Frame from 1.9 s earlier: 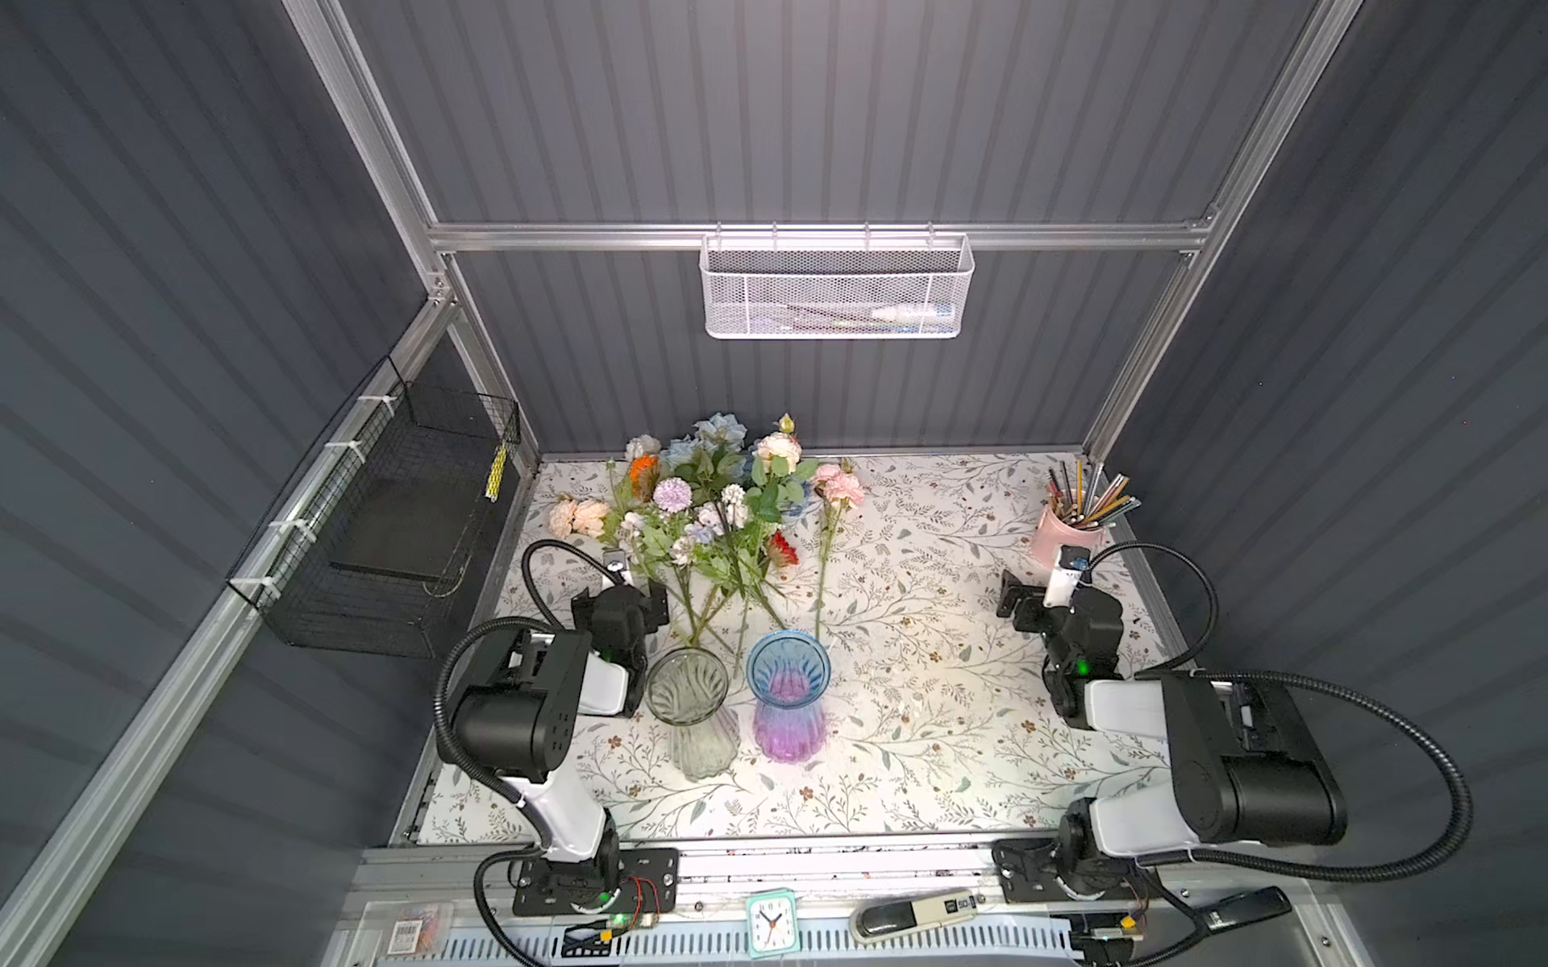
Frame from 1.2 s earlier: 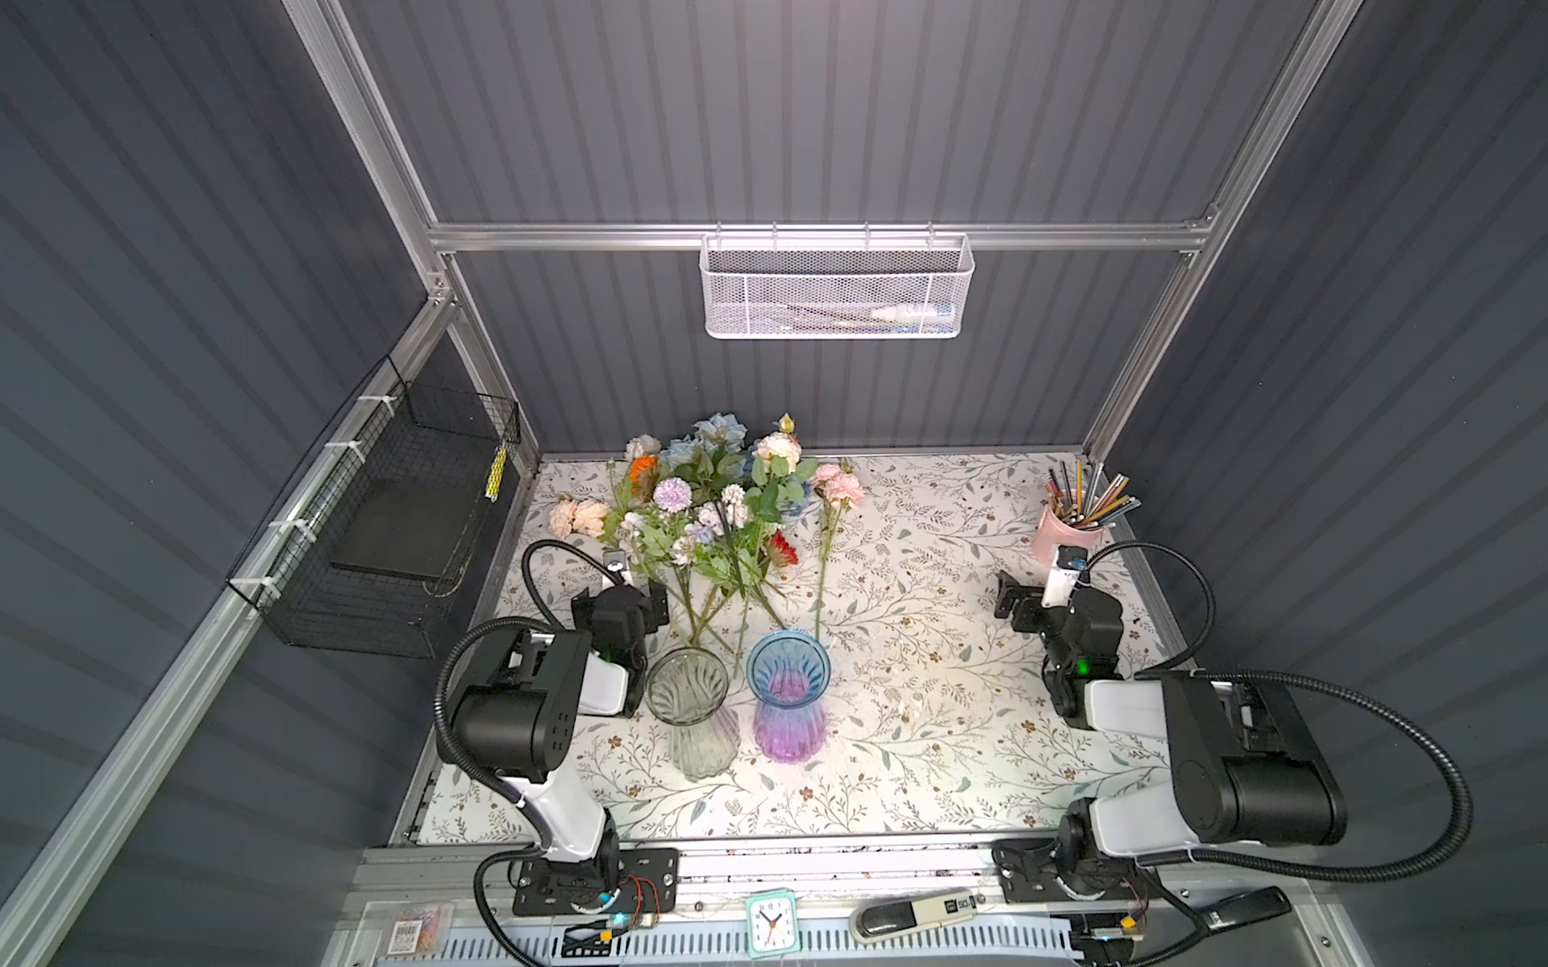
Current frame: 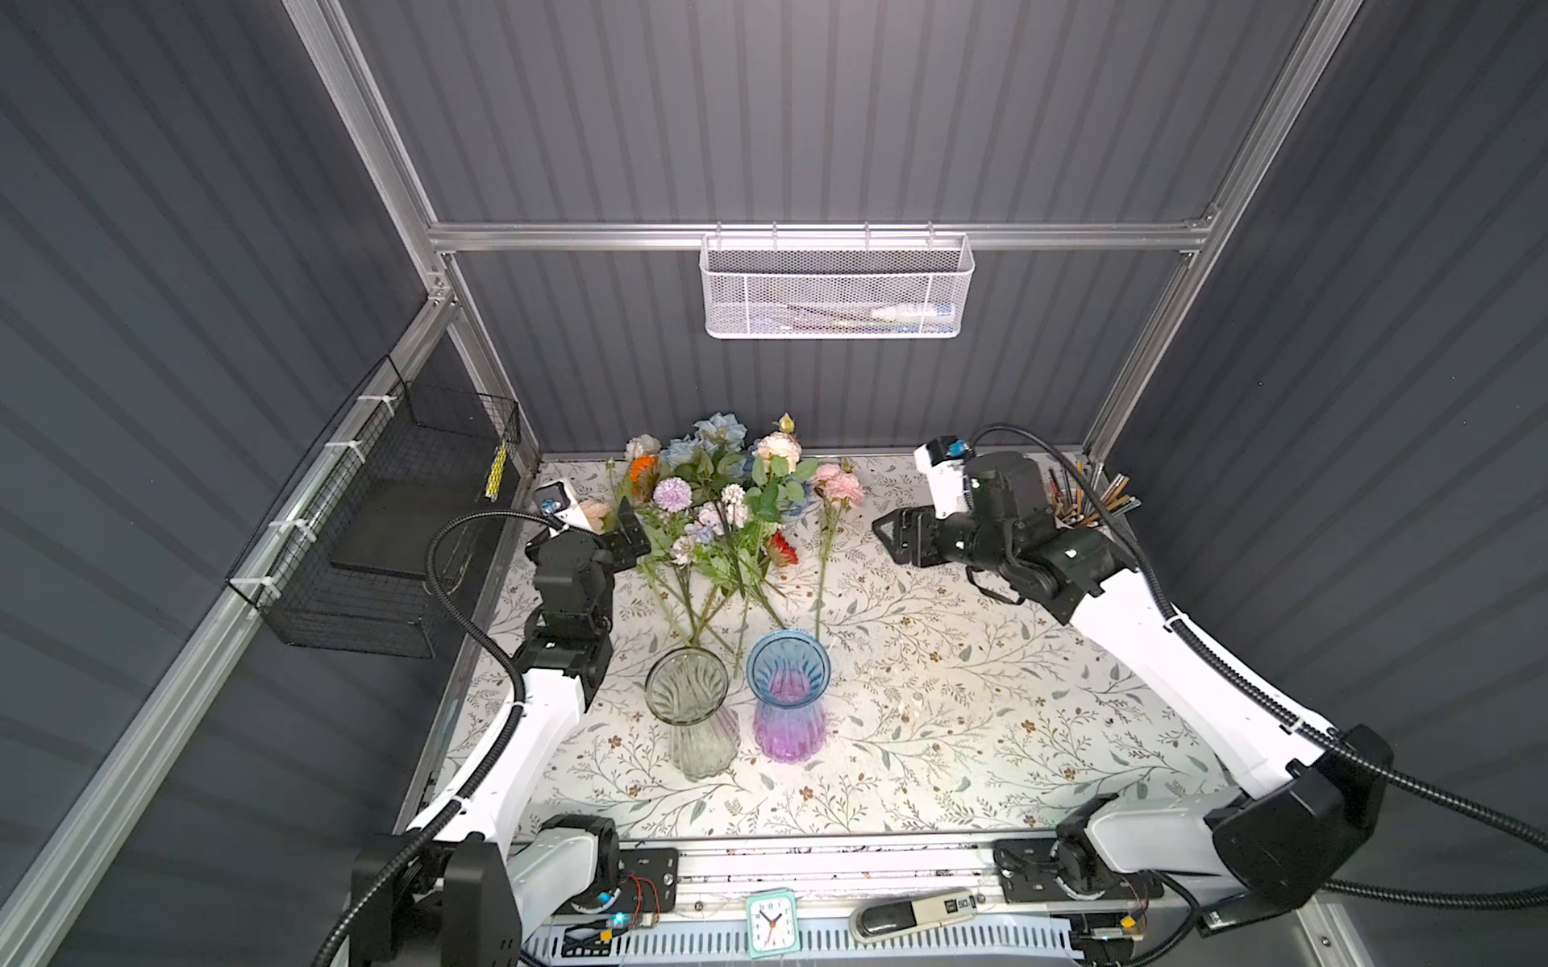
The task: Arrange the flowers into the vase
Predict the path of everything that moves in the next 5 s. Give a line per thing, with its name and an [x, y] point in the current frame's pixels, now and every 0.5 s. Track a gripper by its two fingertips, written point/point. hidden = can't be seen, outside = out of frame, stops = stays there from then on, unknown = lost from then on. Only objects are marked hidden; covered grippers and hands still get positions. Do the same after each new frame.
blue and purple glass vase: [789, 694] [789, 694] [790, 689] [837, 662] [894, 615] [910, 587] stops
robot's left gripper: [561, 523]/[626, 503] [663, 515]/[722, 514] [666, 526]/[724, 525] [666, 524]/[725, 522] [701, 512]/[757, 514] [732, 521]/[766, 528] [758, 558]/[779, 566] [690, 555]/[711, 559] [674, 507]/[708, 508] [673, 510]/[695, 509] [640, 536]/[670, 530]
robot's right gripper: [874, 526]/[915, 521] [818, 636]/[851, 621] [794, 658]/[811, 653] [829, 649]/[836, 646] [934, 597]/[941, 597] [914, 554]/[957, 559] [964, 508]/[1028, 515] [959, 520]/[1024, 526] [966, 518]/[1032, 522] [964, 514]/[1029, 518] [955, 524]/[1019, 525]

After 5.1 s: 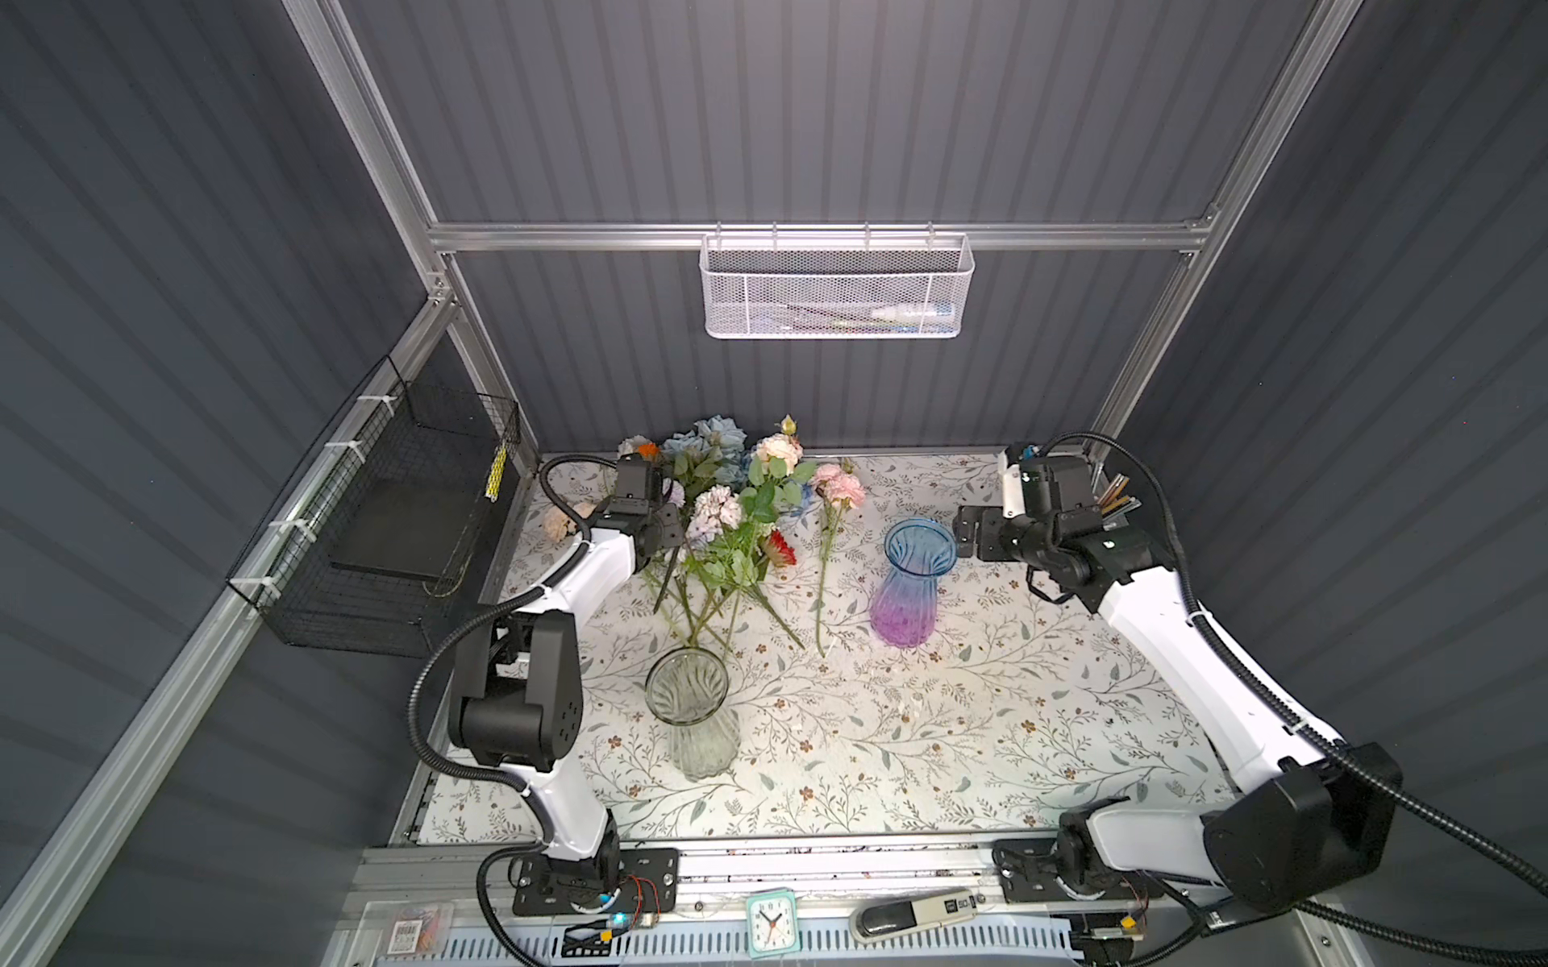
white poppy stem: [658, 517] [655, 517] [646, 520] [641, 525] [639, 527] [639, 527] [639, 527] [639, 527] [637, 524] [625, 497] [637, 462]
cream peony stem: [764, 513] [764, 513] [764, 513] [769, 513] [792, 518] stops
lilac flower stem: [682, 542] [677, 539] [663, 532] [671, 503] [676, 479] [688, 514] [694, 528] [694, 532] [695, 534] stops
robot's left gripper: [643, 529]/[668, 525] [668, 534]/[670, 534] [625, 505]/[627, 504] [676, 485]/[678, 484] [691, 443]/[693, 443] [699, 501]/[701, 500] [647, 513]/[697, 494] [592, 560]/[620, 536] [613, 542]/[626, 526] [614, 516]/[615, 515] [632, 483]/[634, 482]
robot's right gripper: [955, 524]/[1019, 525] [955, 522]/[1019, 523] [956, 513]/[1021, 514] [951, 501]/[1015, 502] [933, 503]/[998, 500] [930, 504]/[996, 497] [834, 518]/[886, 484] [823, 537]/[873, 500] [836, 550]/[890, 511] [849, 548]/[905, 510] [852, 546]/[909, 509]

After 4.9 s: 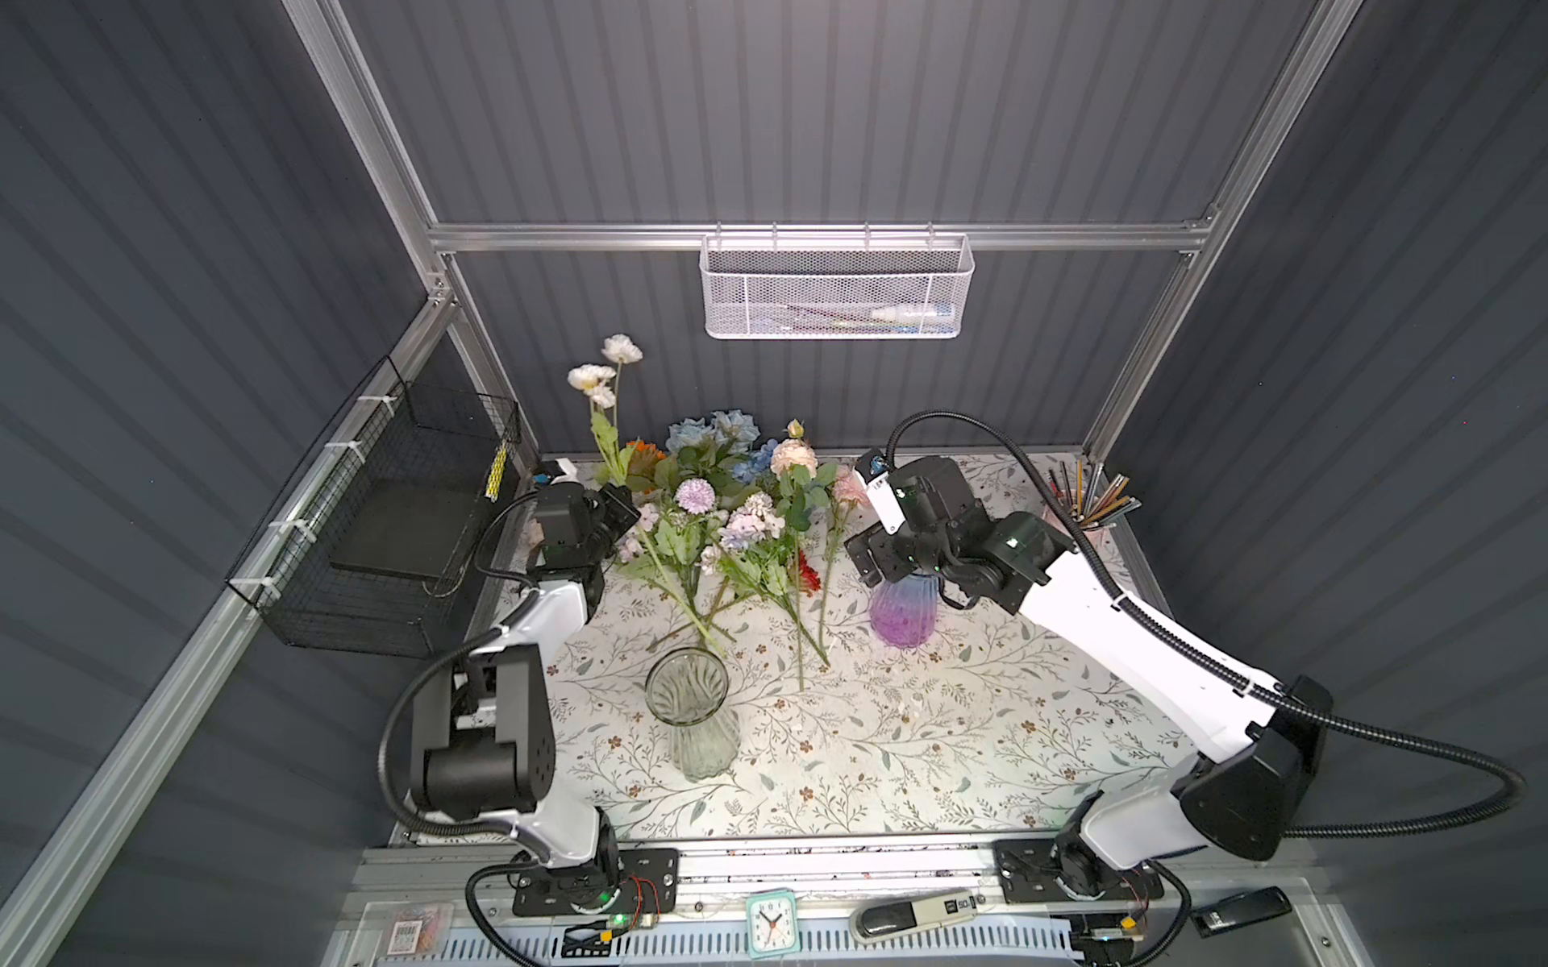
white poppy stem: [634, 471] [658, 399] [807, 388] [852, 389] [873, 396] [901, 388] [1014, 316] [1036, 307] [1054, 291] [1038, 312] [987, 401]
robot's left gripper: [627, 492]/[628, 490] [651, 443]/[654, 442] [785, 440]/[787, 441] [834, 452]/[836, 454] [851, 454]/[853, 456] [832, 439]/[864, 466] [757, 454]/[781, 452] [737, 474]/[774, 473] [736, 480]/[775, 478] [737, 503]/[778, 500] [751, 520]/[798, 523]
robot's right gripper: [850, 546]/[907, 509] [842, 529]/[899, 491] [813, 514]/[838, 489] [824, 505]/[843, 492] [827, 510]/[837, 503] [844, 495]/[846, 494] [961, 417]/[964, 416] [961, 435]/[964, 434] [1000, 391]/[1003, 390] [957, 413]/[960, 412] [932, 493]/[935, 492]

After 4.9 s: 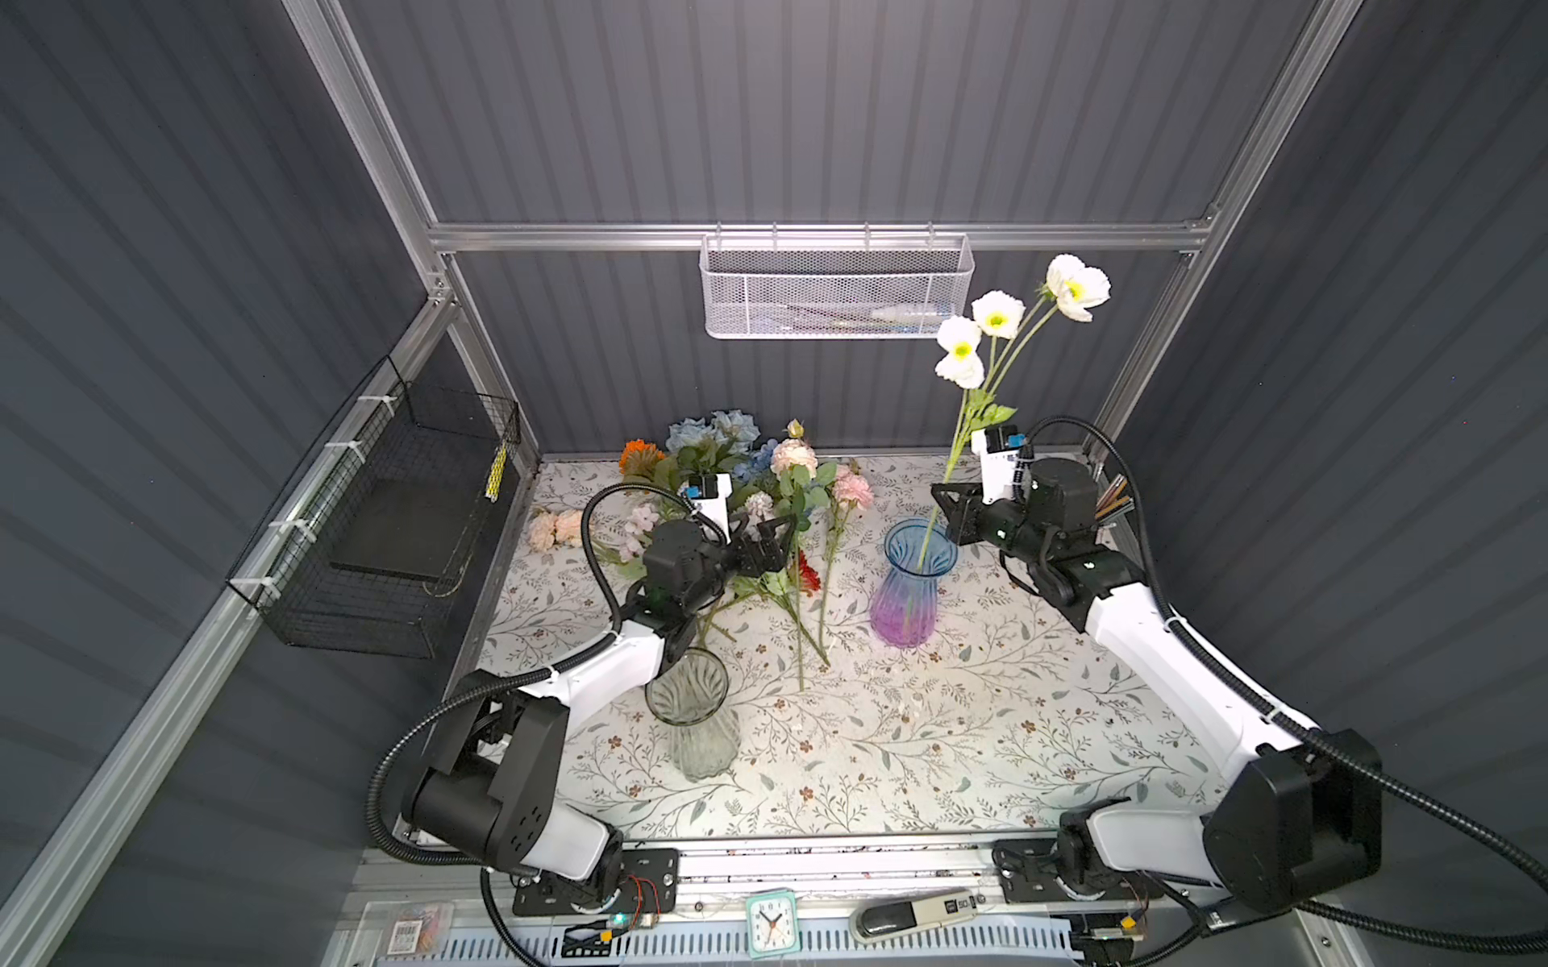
cream peony stem: [796, 522] [796, 522] [796, 522] [796, 522] [796, 522] [796, 522] [795, 512] [793, 484] [792, 456] [830, 389] [890, 302]
robot's left gripper: [749, 516]/[795, 518] [740, 521]/[792, 522] [710, 514]/[766, 508] [666, 517]/[720, 500] [648, 539]/[703, 521] [650, 542]/[707, 527] [651, 542]/[707, 527] [653, 540]/[709, 526] [671, 524]/[725, 517] [746, 493]/[778, 508] [848, 517]/[868, 541]
robot's right gripper: [933, 489]/[935, 489] [925, 512]/[945, 510] [958, 518]/[992, 513] [882, 518]/[907, 510] [785, 580]/[800, 579] [788, 602]/[802, 602] [793, 594]/[799, 594] [794, 594]/[796, 594] [802, 565]/[805, 564] [826, 494]/[829, 493] [865, 442]/[868, 441]

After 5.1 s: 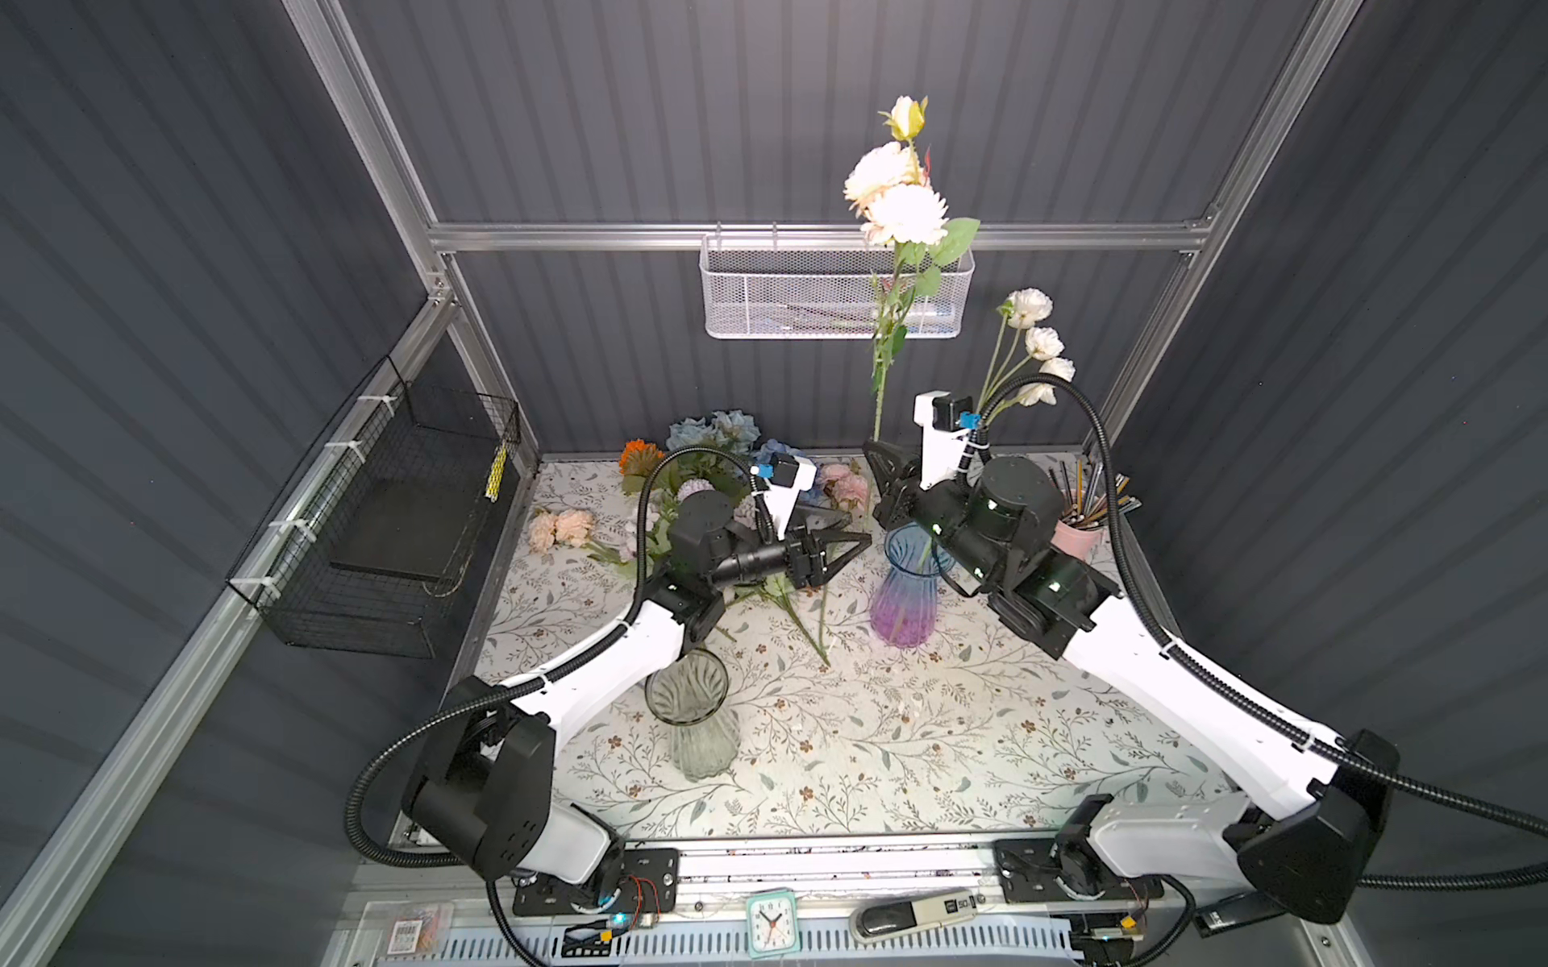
white poppy stem: [980, 423] [978, 421] [980, 423] [980, 423] [980, 423] [980, 423] [981, 423] [1005, 434] [1022, 441] [994, 429] [994, 428]
cream peony stem: [897, 290] [903, 315] [909, 336] [937, 360] [982, 351] [1011, 341] [974, 402] [945, 461] [940, 474] stops
robot's left gripper: [853, 518]/[870, 540] [875, 525]/[876, 527] [873, 528]/[874, 531] [882, 547]/[885, 550] [842, 509]/[890, 543] [780, 493]/[837, 504] [763, 499]/[818, 502] [789, 518]/[836, 523] [809, 537]/[848, 545] [755, 495]/[800, 500] [658, 512]/[710, 496]
robot's right gripper: [864, 445]/[867, 444] [858, 467]/[861, 466] [893, 457]/[914, 455] [898, 459]/[900, 459] [918, 464]/[920, 464] [987, 427]/[990, 427] [946, 486]/[948, 485] [937, 533]/[939, 533] [936, 542]/[968, 536] [939, 502]/[972, 491] [775, 578]/[802, 556]

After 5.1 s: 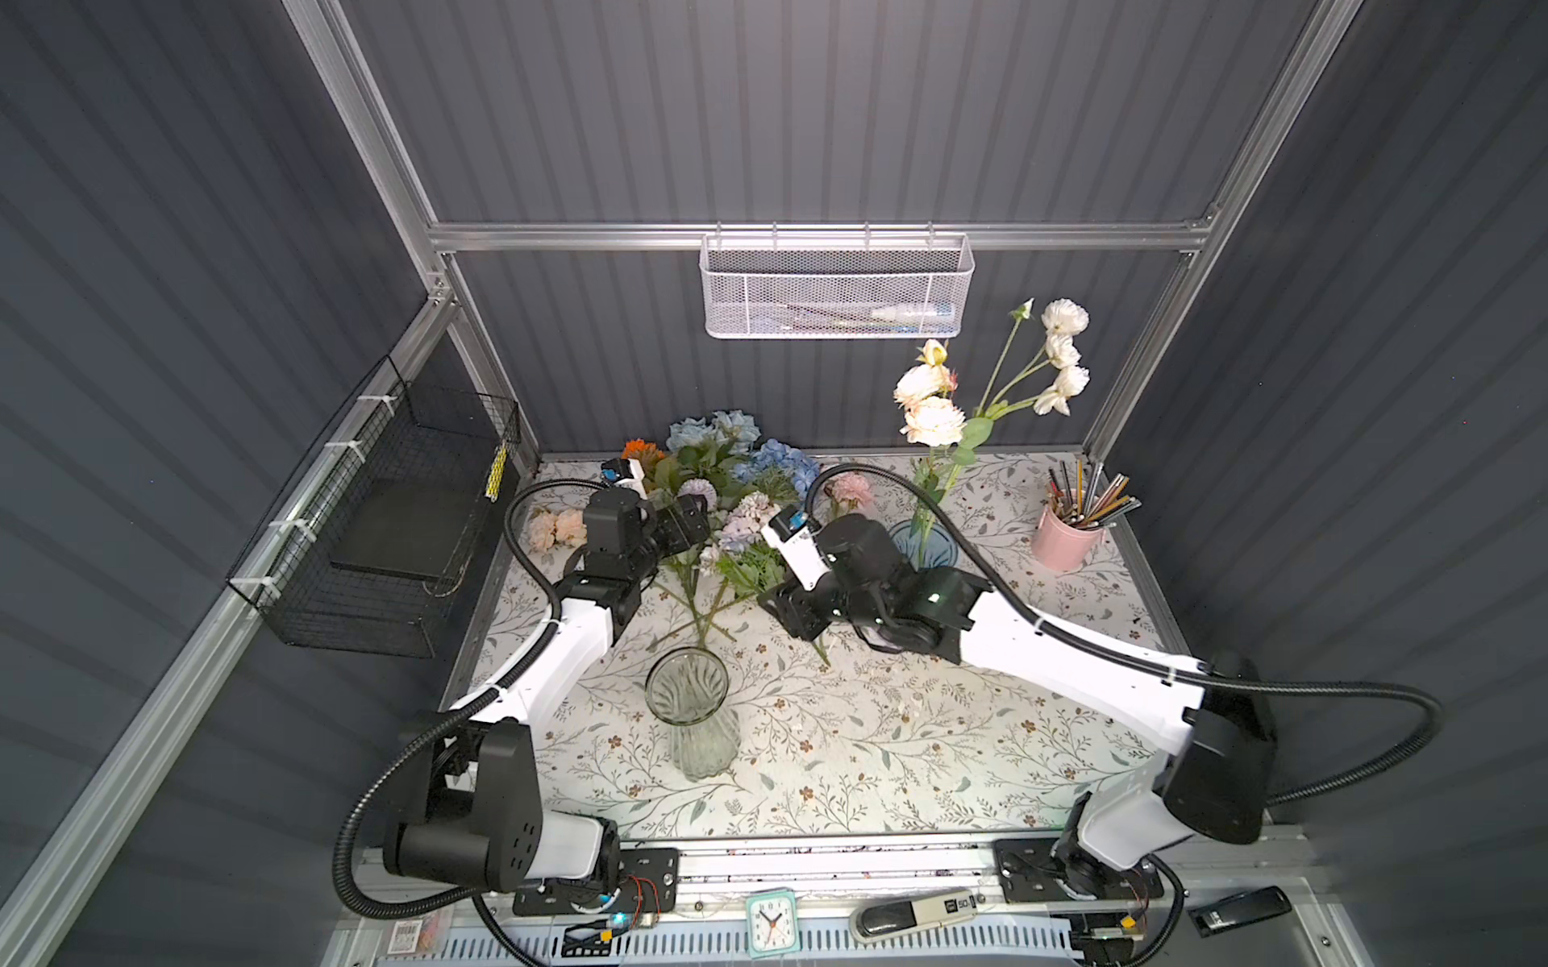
white poppy stem: [994, 428] [994, 428] [996, 428] [1057, 471] [1040, 455] [1035, 450] [1048, 461] [1081, 488] stops
cream peony stem: [929, 471] [929, 471] [931, 469] [946, 477] [942, 475] [939, 474] [952, 477] [980, 486] stops
pink carnation stem: [837, 534] [837, 534] [837, 534] [837, 534] [837, 534] [836, 534] [817, 513] [774, 464] [762, 394] [798, 341] [805, 370]
robot's left gripper: [654, 518]/[705, 500] [650, 523]/[701, 504] [649, 528]/[700, 509] [649, 526]/[700, 507] [649, 528]/[700, 509] [651, 526]/[701, 507] [662, 514]/[710, 498] [679, 500]/[723, 495] [749, 500]/[780, 513] [803, 506]/[824, 522] [826, 505]/[844, 522]
robot's right gripper: [760, 600]/[785, 578] [781, 633]/[806, 619] [813, 596]/[834, 593] [818, 565]/[835, 564] [815, 573]/[833, 572] [827, 571]/[831, 571] [832, 547]/[836, 548] [783, 513]/[786, 512] [774, 460]/[777, 459] [805, 433]/[808, 431] [821, 456]/[825, 455]

